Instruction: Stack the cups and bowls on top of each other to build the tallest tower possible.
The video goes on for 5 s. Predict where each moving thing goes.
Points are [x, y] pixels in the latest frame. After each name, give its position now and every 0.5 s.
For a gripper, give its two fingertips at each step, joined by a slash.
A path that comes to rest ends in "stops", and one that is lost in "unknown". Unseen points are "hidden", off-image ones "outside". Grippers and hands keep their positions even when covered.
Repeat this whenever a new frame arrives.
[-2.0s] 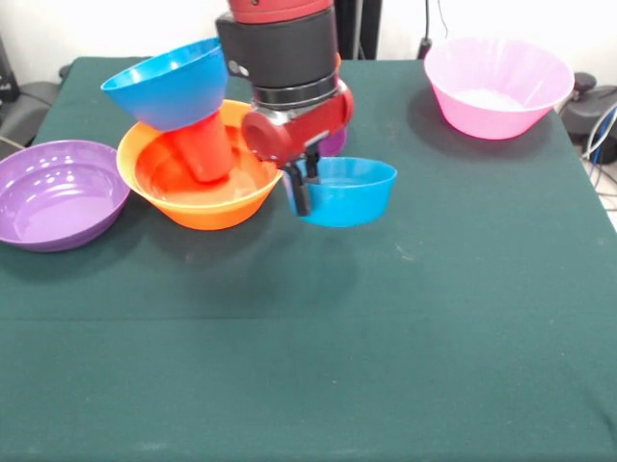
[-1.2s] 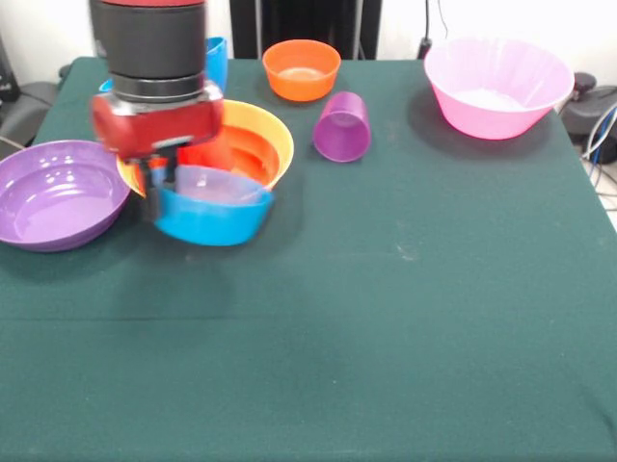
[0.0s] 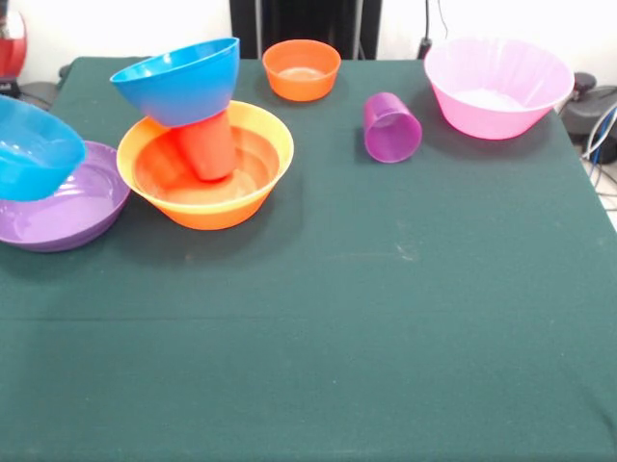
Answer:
small translucent blue bowl: [19, 147] [7, 146] [6, 168] [21, 199] [52, 218] [81, 219] [91, 218] [83, 214] [65, 205] [32, 188] [48, 187]
purple bowl: [56, 195] [56, 195] [56, 195] [53, 196] [43, 200] [34, 210] [30, 213] stops
purple cup: [391, 128] [375, 128] [359, 128] [356, 128] [366, 128] stops
gripper: outside outside outside outside [6, 221]/[6, 221] [40, 221]/[40, 221] [40, 221]/[40, 221] [40, 221]/[40, 221] [17, 210]/[17, 210] outside outside

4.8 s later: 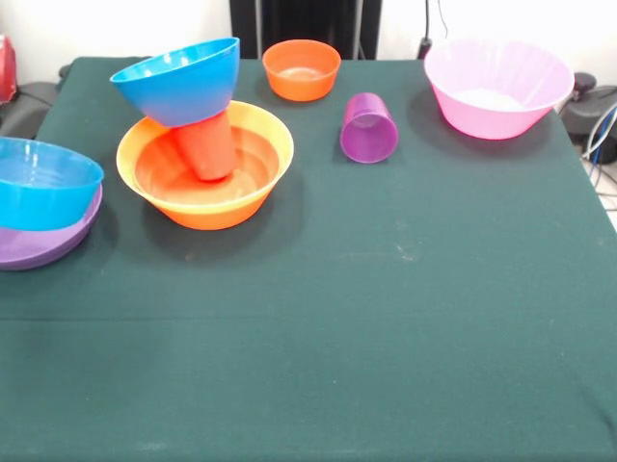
small translucent blue bowl: [34, 184] [84, 192] [157, 187] [169, 171] [162, 175] [137, 171] [98, 168] [94, 167] [91, 171] [78, 186] [29, 215]
gripper: outside [52, 204]/[52, 204] [116, 201]/[116, 201] [130, 187]/[130, 187] [120, 190]/[120, 190] [88, 186]/[88, 186] [51, 181]/[51, 181] [47, 179]/[47, 179] [49, 180]/[49, 180] [64, 175]/[25, 183] [64, 172]/[25, 180]

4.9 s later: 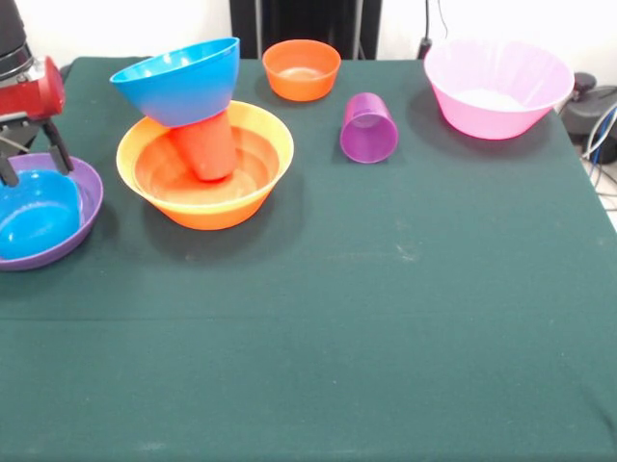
small translucent blue bowl: [29, 215] [32, 215] [32, 215] [32, 215] [33, 214] [42, 204] [43, 200] [35, 198] [27, 203] [10, 201] [2, 180]
purple bowl: [29, 212] [29, 212] [29, 212] [29, 212] [29, 212] [30, 213] [29, 212] [24, 211] [20, 210] [9, 211] [3, 203]
gripper: [63, 173]/[23, 181] [66, 170]/[26, 179] [65, 169]/[25, 178] [78, 174]/[39, 183] [113, 186]/[79, 195] [121, 195]/[87, 203] [111, 194]/[77, 201] [99, 189]/[65, 195] [91, 181]/[56, 186] [61, 182]/[38, 185] [28, 187]/[27, 187]

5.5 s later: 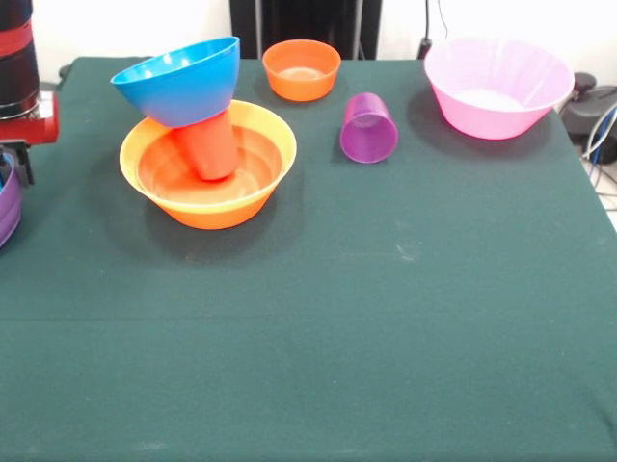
small translucent blue bowl: [1, 176] [9, 165] [18, 117] [9, 67] [5, 33] [30, 26] [89, 21] [118, 22] [136, 9] [145, 3] [146, 1]
purple bowl: [2, 200] [6, 185] [10, 142] [6, 91] [4, 55] [23, 52] [81, 50] [109, 49] [121, 24] [128, 7] [131, 5]
gripper: [24, 185]/[23, 185] [46, 166]/[44, 166] [73, 112]/[71, 112] [48, 57]/[47, 57] [12, 18]/[10, 17] outside outside outside outside outside outside

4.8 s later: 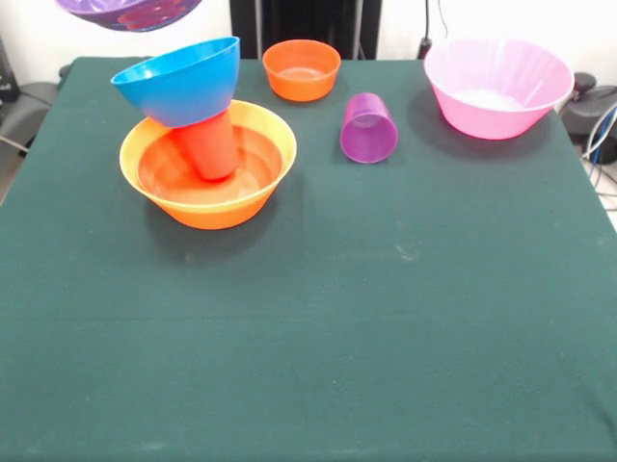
small translucent blue bowl: hidden [146, 1] [147, 2] [152, 2] [172, 5] [186, 12] [186, 10] [182, 11] [175, 28] [179, 47] [184, 52]
purple bowl: [128, 3] [133, 7] [137, 8] [142, 10] [157, 23] [172, 33] [172, 30] [169, 32] [161, 53] [164, 73] [167, 76]
large blue bowl: [176, 82] [176, 82] [176, 82] [176, 82] [176, 83] [176, 85] [180, 82] [178, 82] [172, 93] [176, 102] [180, 104]
gripper: outside outside outside outside outside [246, 4]/[245, 4] [246, 3]/[245, 3] [241, 5]/[240, 5] [236, 28]/[235, 28] [243, 55]/[242, 55] [245, 59]/[244, 59]

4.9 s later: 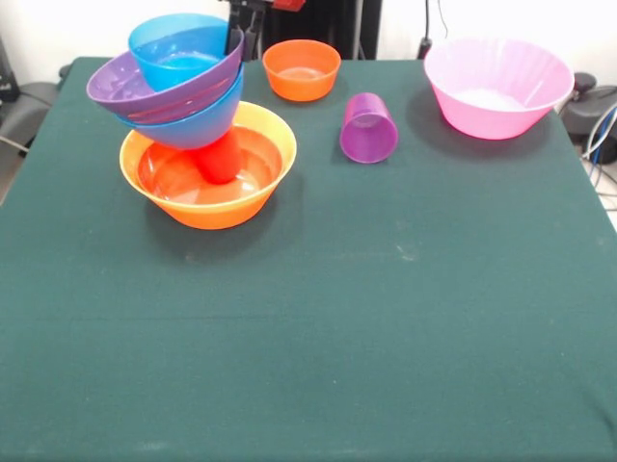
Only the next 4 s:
small translucent blue bowl: [183, 52] [188, 53] [203, 64] [222, 73] [214, 74] [188, 66] [177, 63] [179, 62] [188, 73]
purple bowl: [166, 76] [170, 77] [184, 87] [202, 96] [196, 99] [170, 94] [160, 90] [162, 90] [171, 99]
large blue bowl: [179, 104] [183, 105] [195, 109] [207, 114] [203, 115] [186, 114] [178, 113] [179, 111] [186, 114]
gripper: [245, 59]/[244, 59] [248, 59]/[247, 59] [263, 69]/[262, 69] [282, 79]/[281, 79] [278, 80]/[277, 80] [250, 79]/[249, 79] [241, 76]/[240, 76] [242, 76]/[241, 76] [251, 84]/[250, 83]

